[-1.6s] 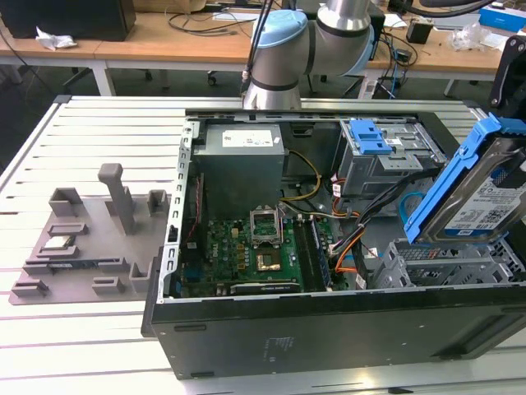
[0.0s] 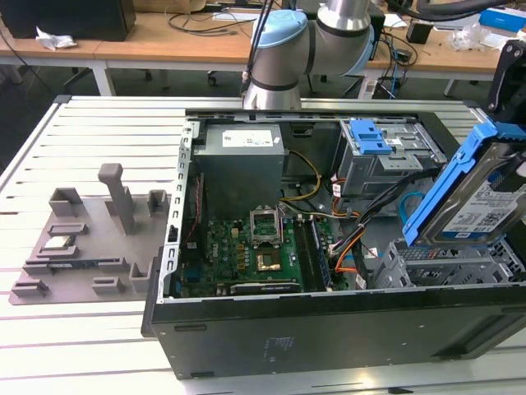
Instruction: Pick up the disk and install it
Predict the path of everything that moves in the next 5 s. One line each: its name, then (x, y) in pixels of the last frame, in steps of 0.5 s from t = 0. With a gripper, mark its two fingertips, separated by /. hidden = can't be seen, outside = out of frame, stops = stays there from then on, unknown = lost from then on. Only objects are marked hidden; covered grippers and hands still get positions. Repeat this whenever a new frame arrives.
hard disk in blue caddy: (473, 191) (469, 198) (465, 206) (461, 213) (456, 221) (451, 228) (448, 233) (445, 238) (443, 241) (440, 248) (437, 255)
gripper: (492, 167)/(508, 187) (489, 173)/(504, 192) (483, 183)/(497, 202) (475, 193)/(488, 212) (471, 198)/(484, 217) (466, 205)/(478, 224) (462, 210)/(474, 229) (458, 215)/(470, 234) (455, 219)/(466, 238) (454, 221)/(465, 240) (452, 218)/(467, 243)

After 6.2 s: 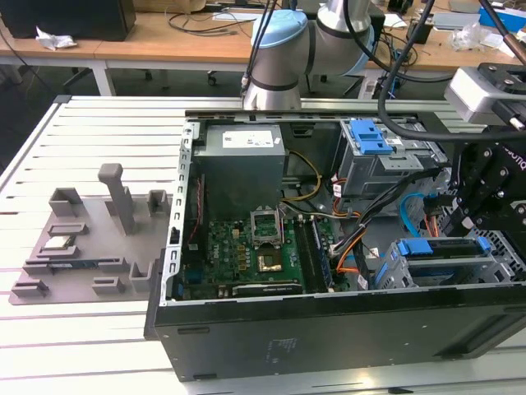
gripper: (459, 230)/(459, 231) (459, 231)/(459, 231) (456, 226)/(462, 236) (460, 217)/(468, 231) (452, 193)/(460, 205) (447, 183)/(454, 194) (446, 188)/(453, 199) (447, 192)/(454, 203) (449, 196)/(452, 200) (452, 200)/(455, 204) (462, 218)/(465, 222)

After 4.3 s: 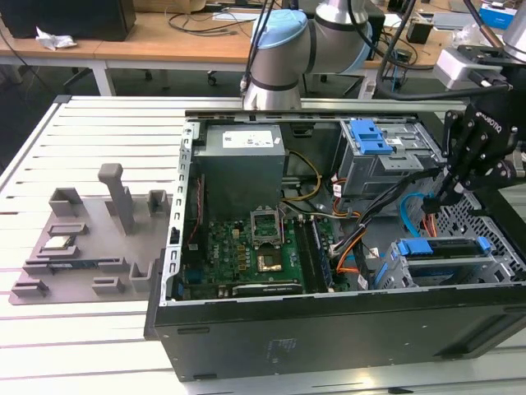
red and orange power cable: (430, 218) (436, 218) (445, 225) stops
gripper: (449, 196)/(452, 200) (458, 211)/(461, 215) (468, 229)/(471, 234) (468, 232)/(471, 237) stops

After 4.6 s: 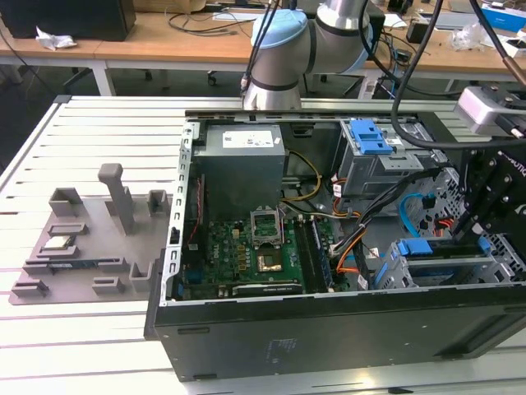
gripper: (466, 233)/(469, 238) (466, 234)/(469, 238) (468, 232)/(471, 236) (467, 231)/(470, 235) (466, 233)/(469, 237) (465, 234)/(468, 238) (464, 237)/(467, 242) (463, 235)/(469, 244) (475, 214)/(481, 222) (487, 200)/(488, 201) (487, 200)/(488, 201)

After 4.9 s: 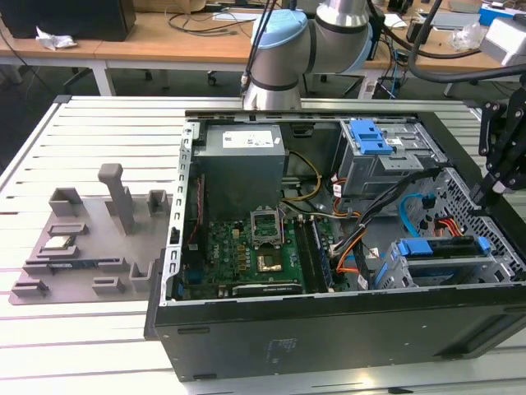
blue SATA data cable: (410, 208) (410, 208) (410, 208) (410, 208) (410, 209) (411, 210) (414, 214) (418, 217) (422, 219) (425, 220) (427, 221)
gripper: (487, 200)/(488, 201) (484, 196)/(491, 205) (463, 185)/(472, 198) (433, 192)/(441, 204) (425, 196)/(433, 208) (426, 199)/(431, 206) (430, 205)/(432, 209) (437, 221)/(440, 225) (444, 230)/(447, 234) (449, 233)/(451, 236) (450, 232)/(452, 236)

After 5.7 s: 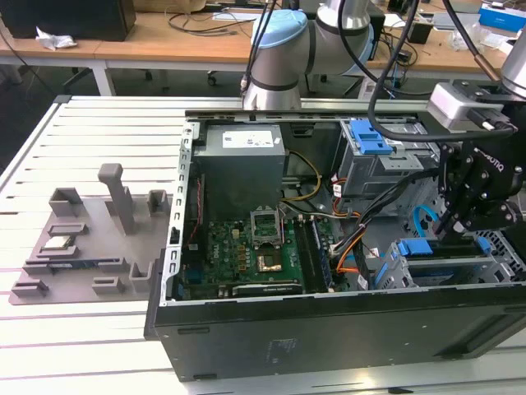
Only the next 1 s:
gripper: (449, 234)/(452, 237) (448, 236)/(451, 240) (458, 220)/(463, 226)

